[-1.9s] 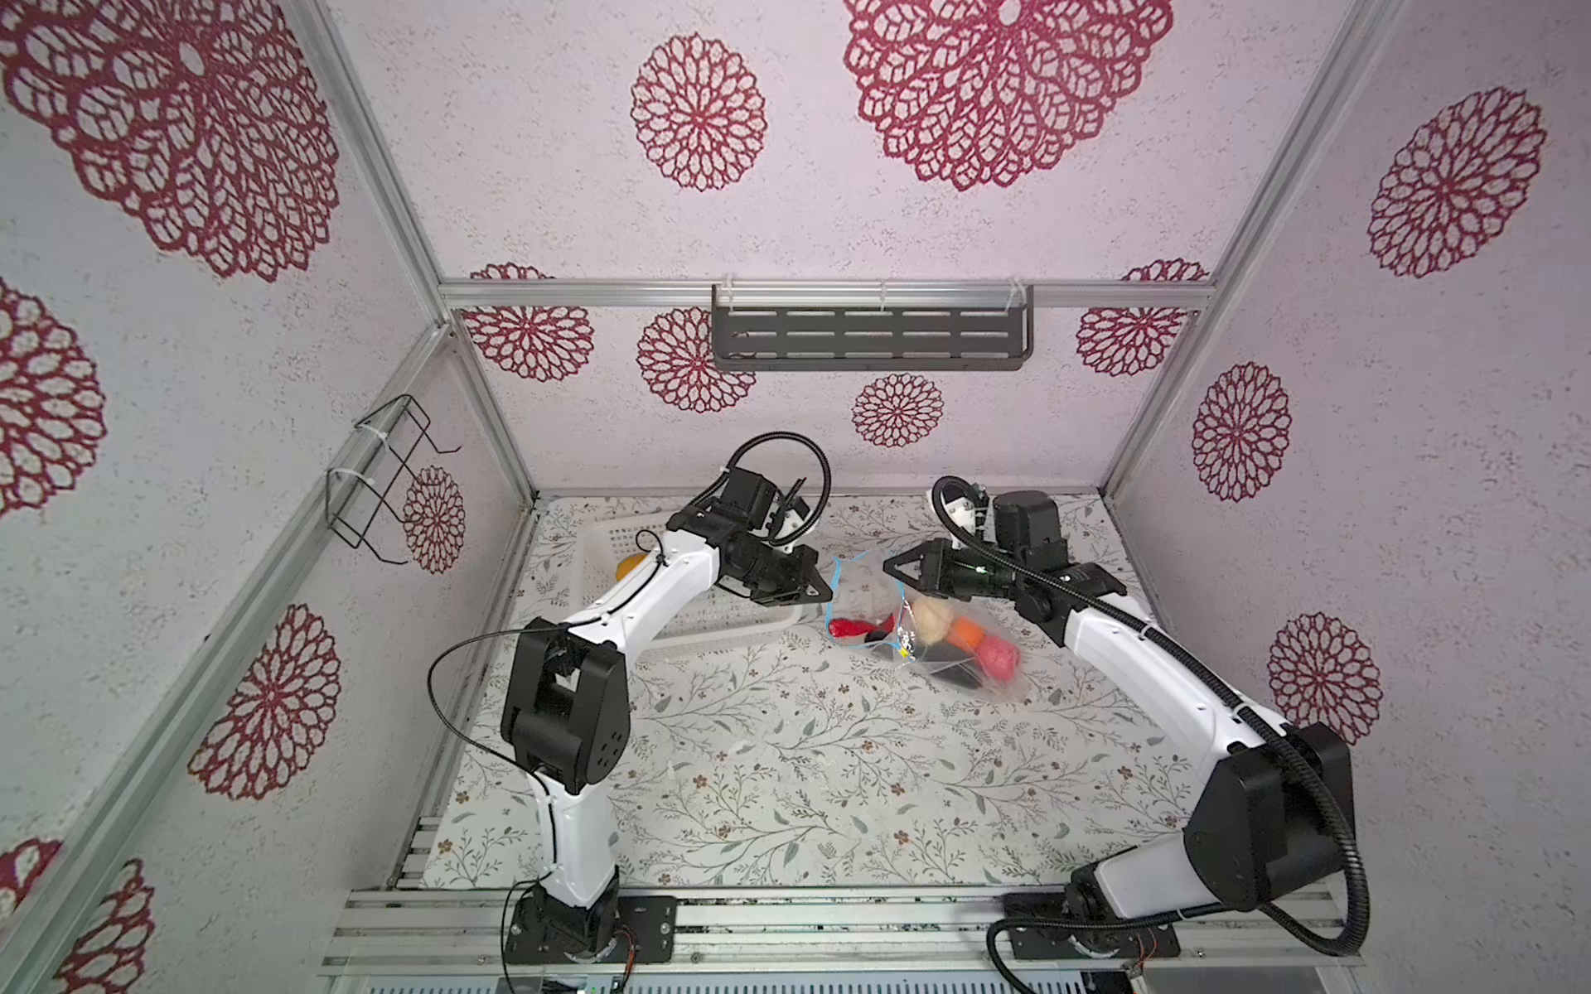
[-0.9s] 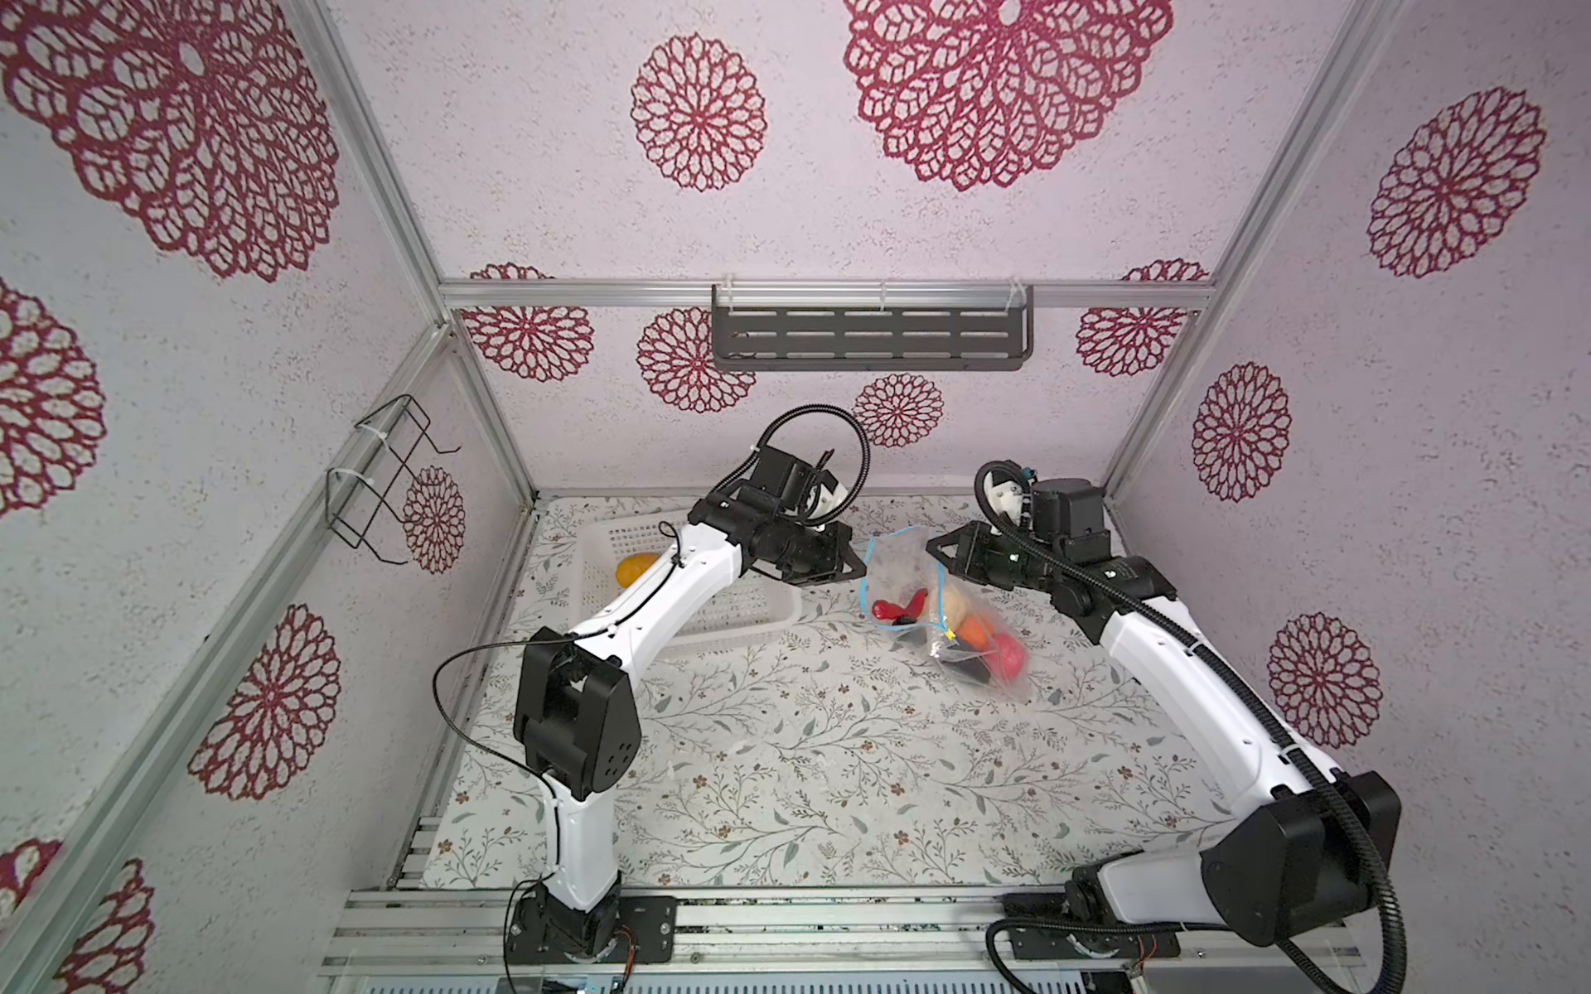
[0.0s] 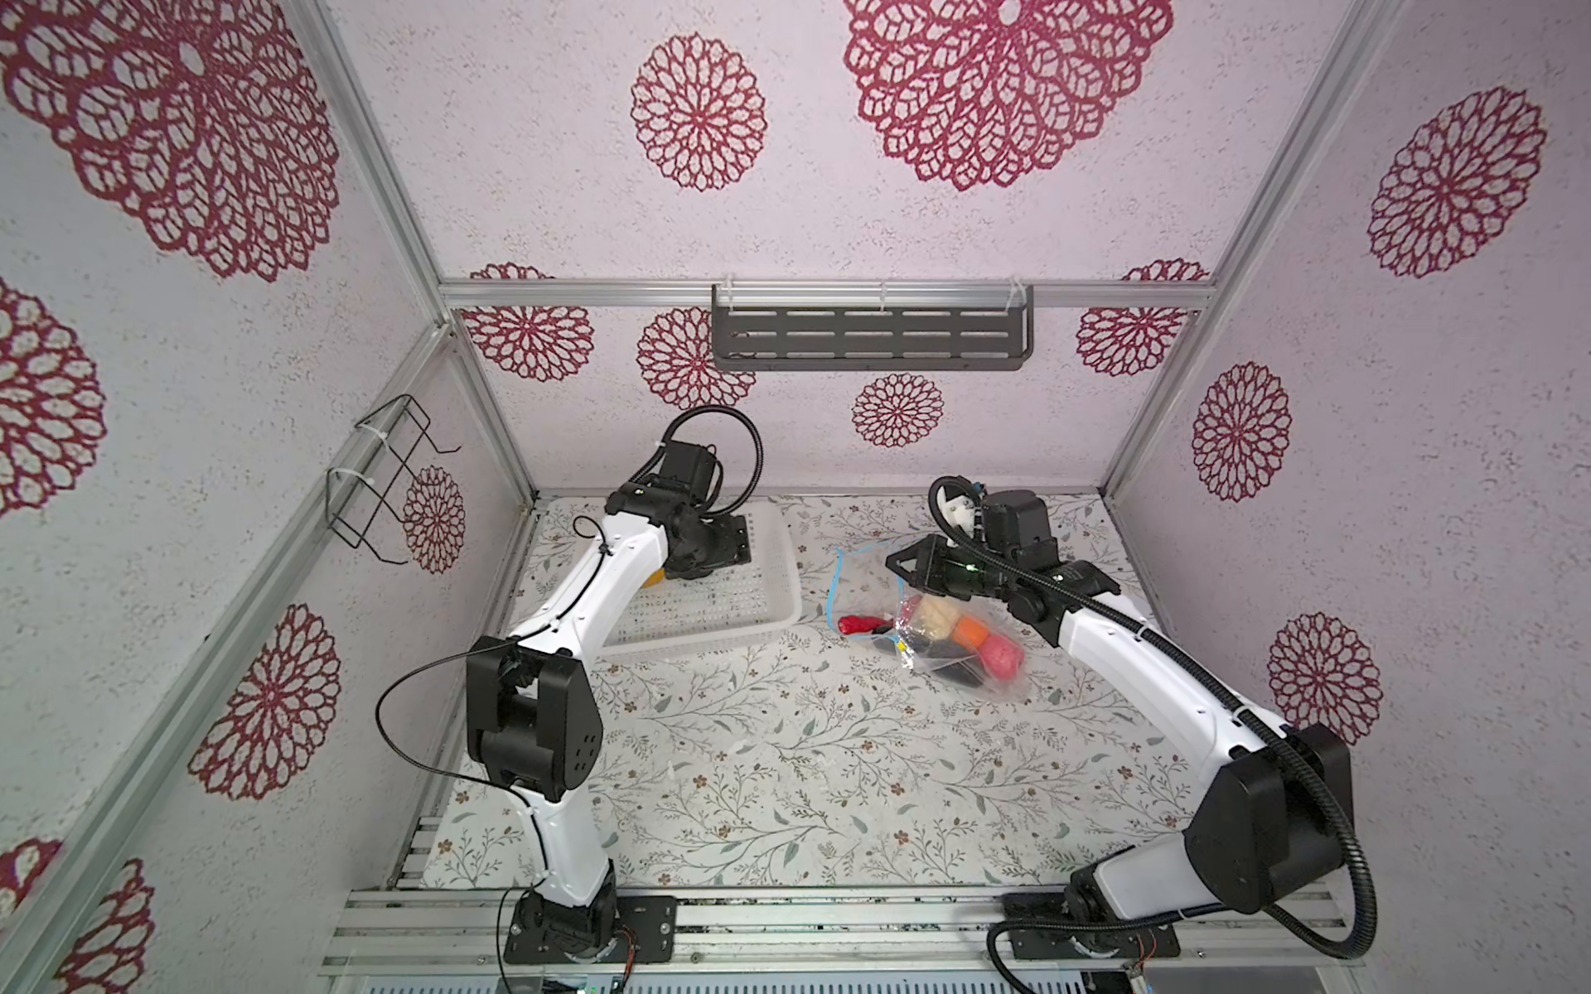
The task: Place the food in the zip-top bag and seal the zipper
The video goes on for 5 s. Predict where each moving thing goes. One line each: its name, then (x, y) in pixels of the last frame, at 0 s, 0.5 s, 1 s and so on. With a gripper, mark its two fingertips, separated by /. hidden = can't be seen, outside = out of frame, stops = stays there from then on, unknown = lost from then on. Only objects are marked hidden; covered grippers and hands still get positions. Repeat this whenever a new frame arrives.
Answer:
yellow-orange toy food: (639, 572) (639, 572) (639, 572) (639, 572) (639, 572) (643, 574) (646, 576) (660, 586) (719, 587) (758, 594) (795, 601)
robot's left gripper: (697, 563)/(745, 552) (619, 571)/(668, 556) (608, 567)/(660, 549) (612, 580)/(663, 562) (615, 583)/(666, 564) (618, 579)/(667, 560) (623, 579)/(662, 564) (635, 592)/(670, 578) (697, 585)/(733, 575) (739, 586)/(774, 576) (777, 590)/(809, 585)

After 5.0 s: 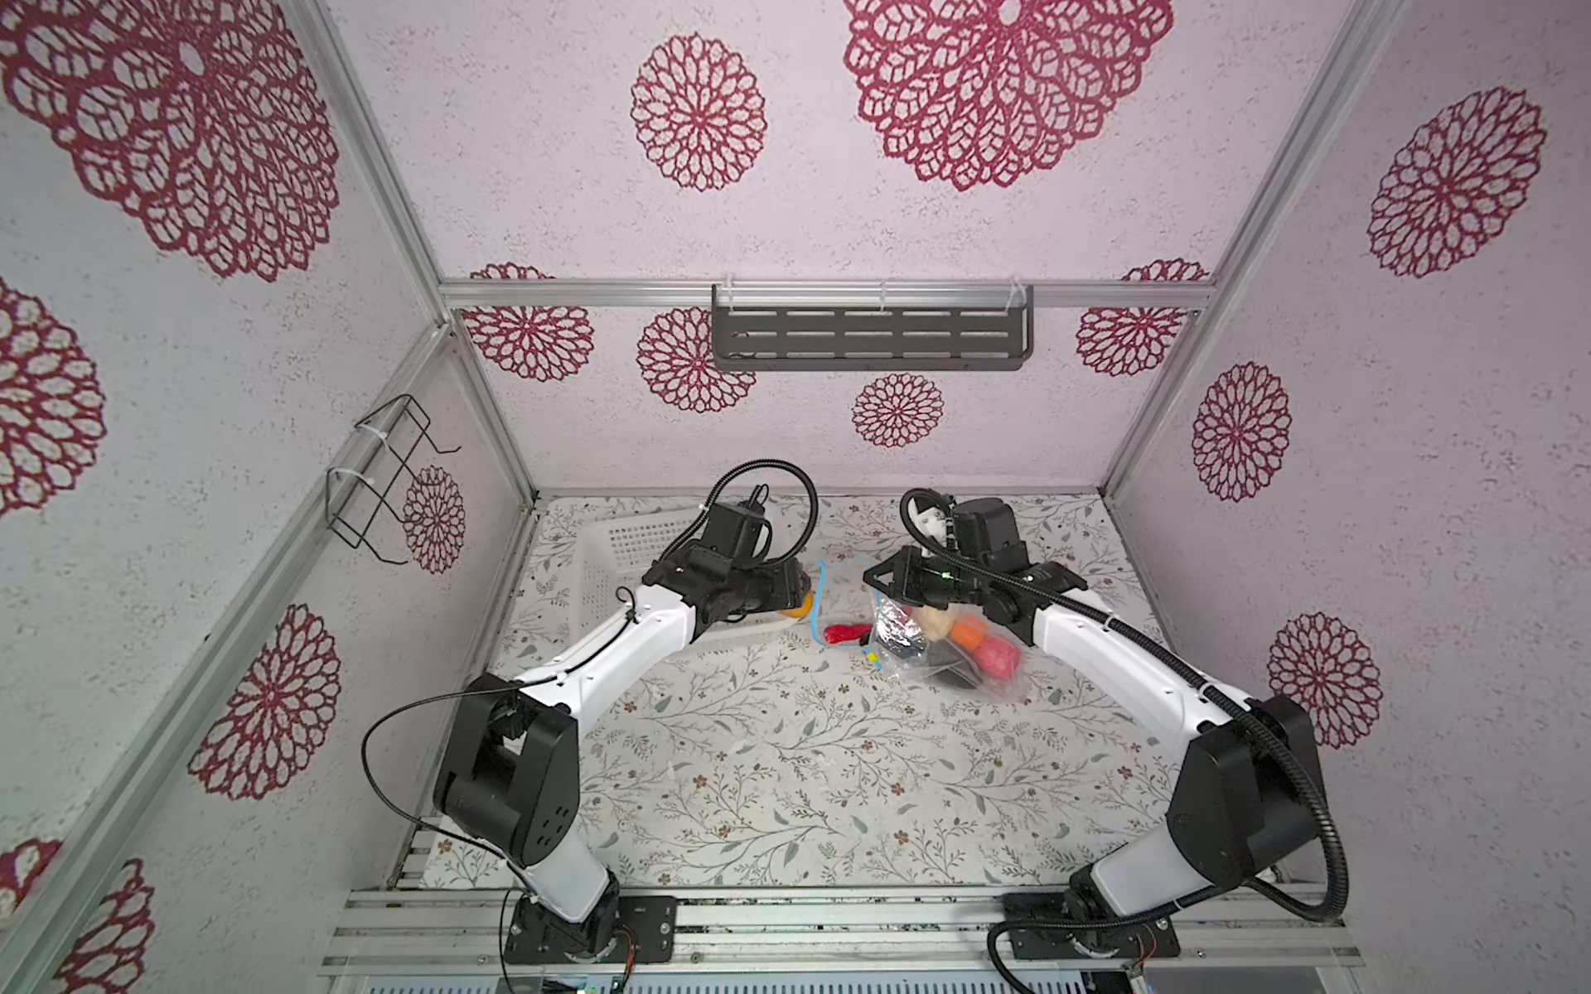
yellow-orange toy food: (795, 601) (813, 606) (828, 613) (838, 621) (844, 627) (845, 629) (888, 624) (906, 620) stops
robot's left gripper: (777, 590)/(809, 585) (803, 590)/(834, 589) (811, 597)/(844, 598) (819, 602)/(854, 605) (820, 611)/(860, 614) (821, 609)/(863, 611) (817, 608)/(867, 612) (793, 590)/(845, 590) (704, 556)/(761, 545) (678, 559)/(731, 546) (668, 567)/(719, 553)

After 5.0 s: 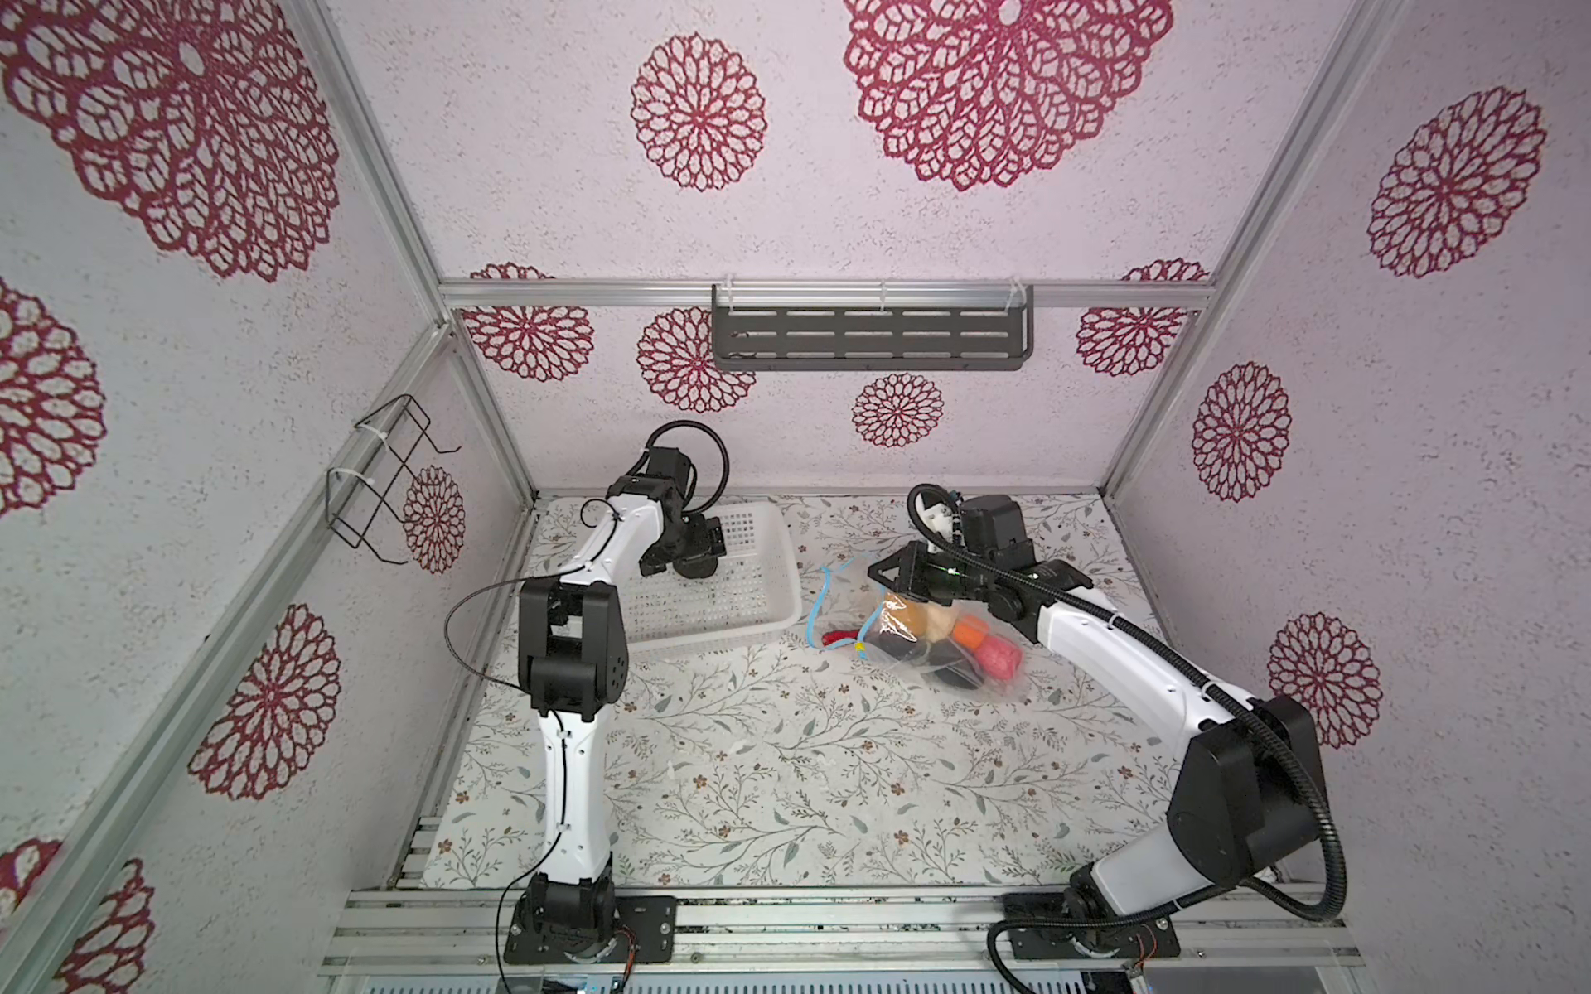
dark round toy food: (694, 562) (694, 562) (694, 562) (694, 562) (694, 564) (699, 573) (725, 577) (750, 585) (780, 595) (804, 605) (819, 612)
robot's left gripper: (668, 567)/(719, 553) (668, 573)/(718, 559) (668, 563)/(717, 551) (667, 565)/(716, 552) (671, 564)/(713, 553) (674, 581)/(716, 569) (699, 581)/(745, 571) (711, 585)/(758, 575) (752, 593)/(800, 588) (791, 599)/(836, 602) (806, 603)/(849, 607)

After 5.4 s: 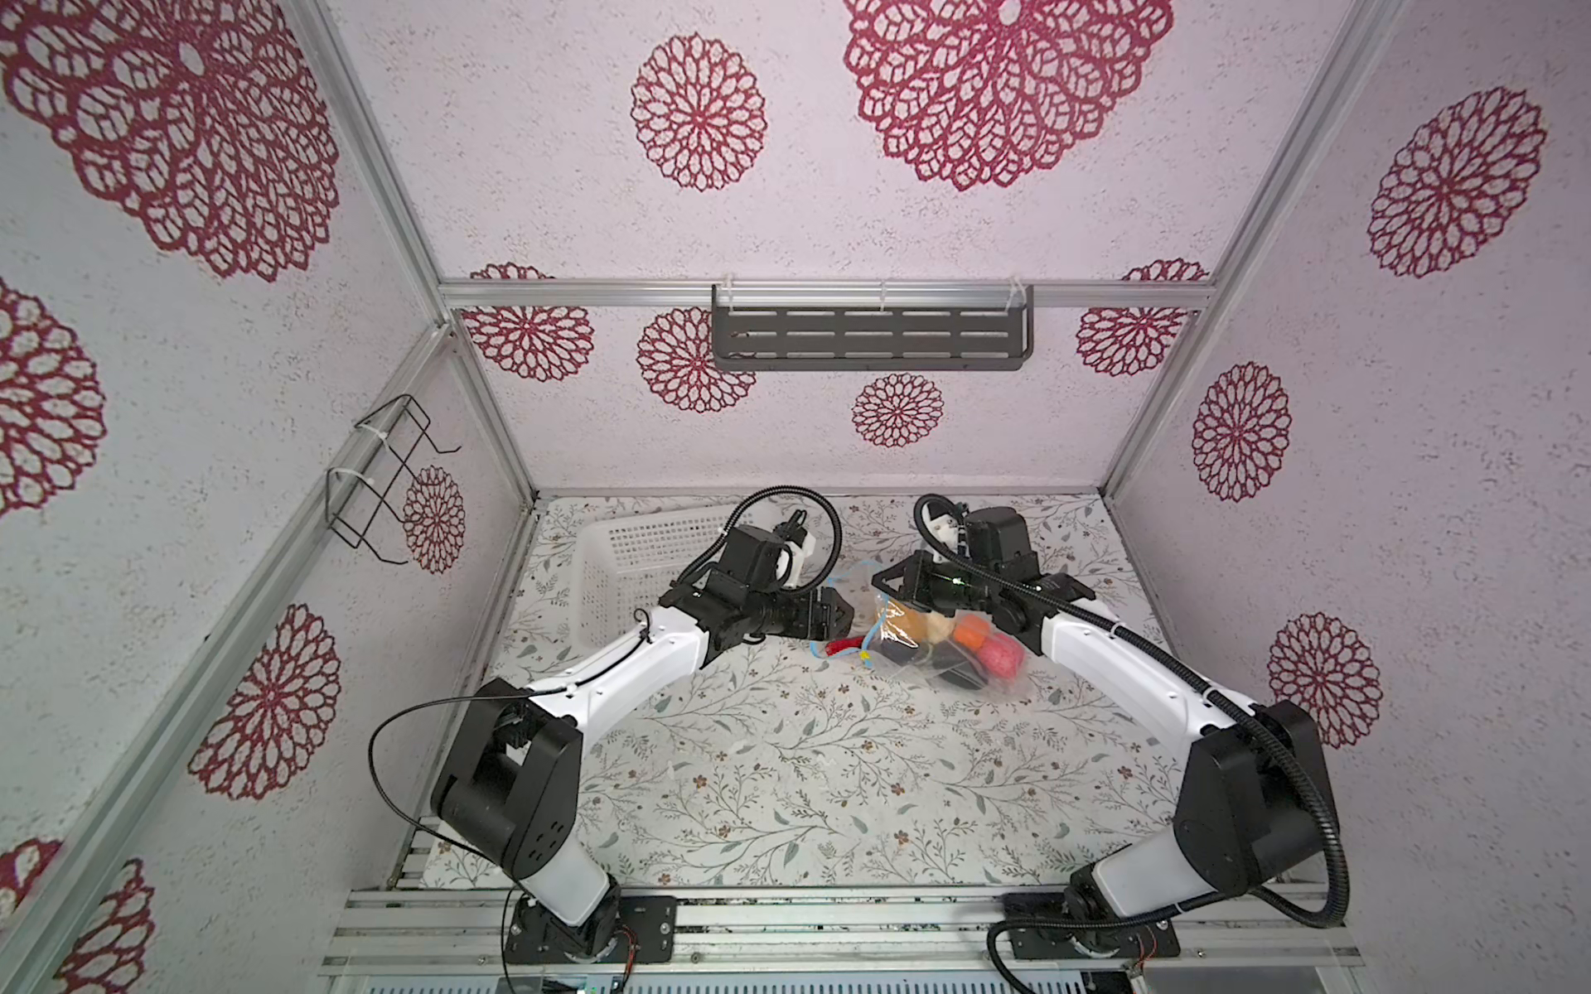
robot's left gripper: (810, 611)/(852, 615) (823, 622)/(864, 627) (829, 624)/(870, 629) (830, 630)/(871, 636) (828, 629)/(871, 636) (829, 629)/(872, 637) (827, 628)/(872, 636) (825, 627)/(873, 636) (827, 620)/(873, 629) (800, 642)/(834, 644) (817, 642)/(835, 639)

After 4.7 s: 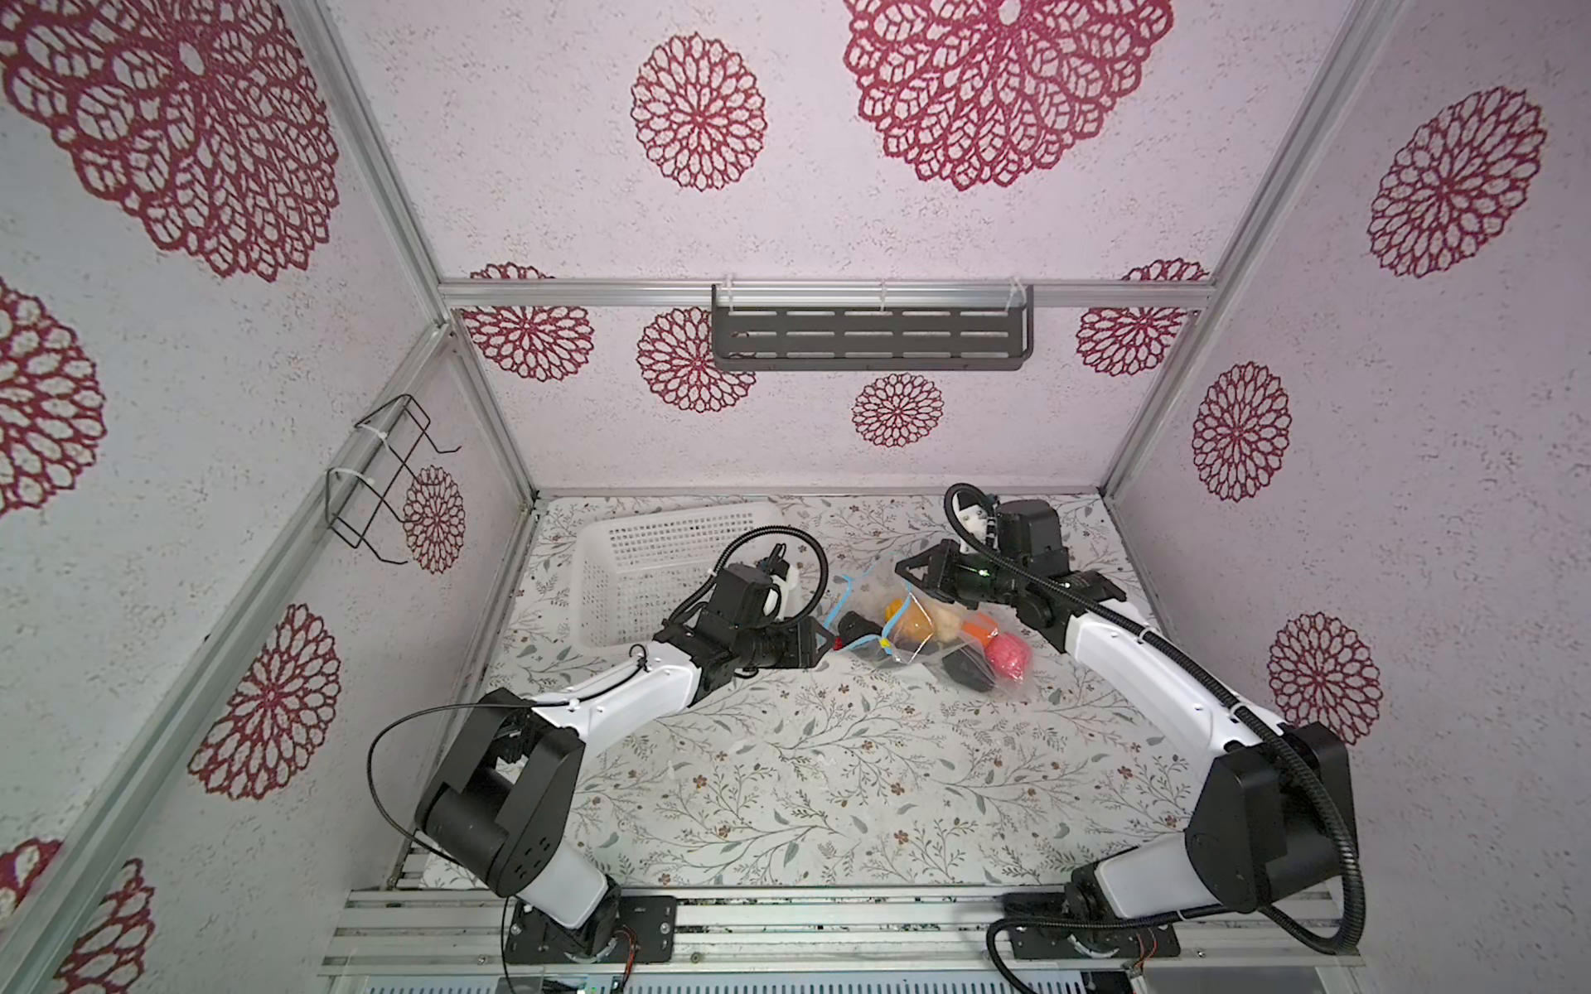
clear zip-top bag with blue zipper: (925, 629) (925, 629) (925, 629) (925, 629) (924, 625) (919, 614) (912, 609) (901, 604) (893, 604) (884, 610) (863, 622)
yellow-orange toy food: (910, 624) (908, 624) (907, 624) (907, 624) (899, 611) (894, 601) (887, 599) (876, 599) (862, 610) (852, 637) (825, 655)
dark round toy food: (858, 629) (858, 629) (860, 629) (860, 629) (875, 624) (917, 628) (914, 629) (906, 635) (892, 643) (884, 672) (866, 692)
red toy chili pepper: (850, 641) (850, 641) (850, 641) (850, 641) (859, 633) (883, 629) (893, 631) (895, 633) (891, 638) (899, 652) (884, 663)
pink-red round toy fruit: (1007, 656) (1007, 656) (1007, 656) (1007, 656) (996, 656) (976, 654) (953, 657) (928, 665) (907, 668) (898, 673) hidden
small orange toy fruit: (977, 631) (977, 631) (977, 631) (977, 631) (972, 631) hidden hidden hidden hidden hidden (808, 711)
cream-colored toy food: (942, 624) (942, 624) (942, 624) (942, 624) (925, 626) hidden hidden hidden hidden (818, 661) (793, 684)
dark oblong toy food: (967, 668) (967, 668) (969, 668) (970, 668) (956, 666) (940, 666) (924, 669) (905, 675) (885, 680) (872, 689) (847, 705)
robot's left gripper: (806, 642)/(832, 641) (819, 636)/(830, 634) (825, 634)/(832, 633) (827, 637)/(830, 636) (838, 620)/(839, 620) (851, 605)/(852, 605) (861, 591)/(863, 591) (861, 580)/(863, 580) (861, 577)/(863, 576) (864, 589)/(866, 589) (849, 606)/(851, 606)
robot's right gripper: (898, 568)/(899, 568) (898, 568)/(899, 568) (899, 568)/(899, 568) (899, 568)/(899, 568) (900, 567)/(901, 567) (907, 552)/(908, 552) (911, 549)/(912, 549) (914, 532)/(915, 532) (914, 525)/(915, 526) (909, 527)/(910, 528) (877, 542)/(878, 542)

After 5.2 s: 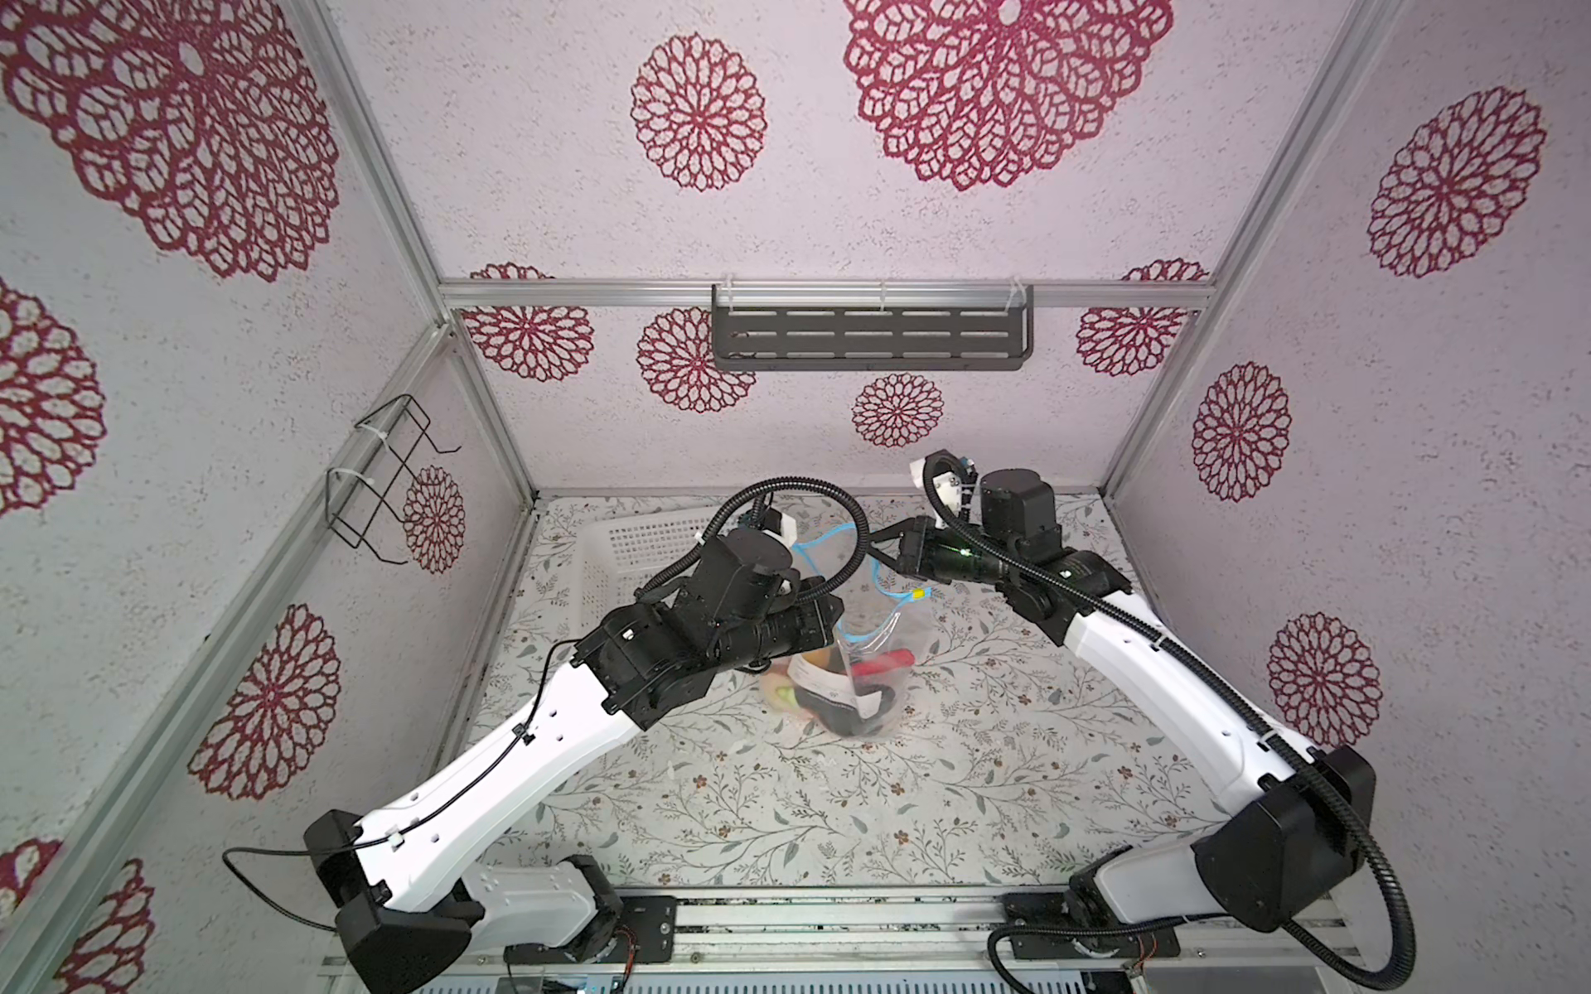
robot's left gripper: (840, 607)/(842, 607) (808, 619)/(810, 619) (812, 606)/(814, 605) (817, 603)/(818, 603) (820, 603)/(822, 602) (820, 603)/(822, 602) (821, 603)/(822, 602) (821, 603)/(822, 602) (799, 606)/(819, 600) (785, 569)/(826, 574) (859, 546)/(889, 563)
robot's right gripper: (861, 542)/(862, 543) (840, 532)/(846, 534) (928, 534)/(941, 529) (926, 608)/(937, 583) (913, 606)/(919, 585) (904, 613)/(909, 595) (902, 613)/(904, 605) (902, 612)/(902, 611) (889, 598)/(889, 597) (878, 585)/(878, 584) (882, 582)/(882, 581)

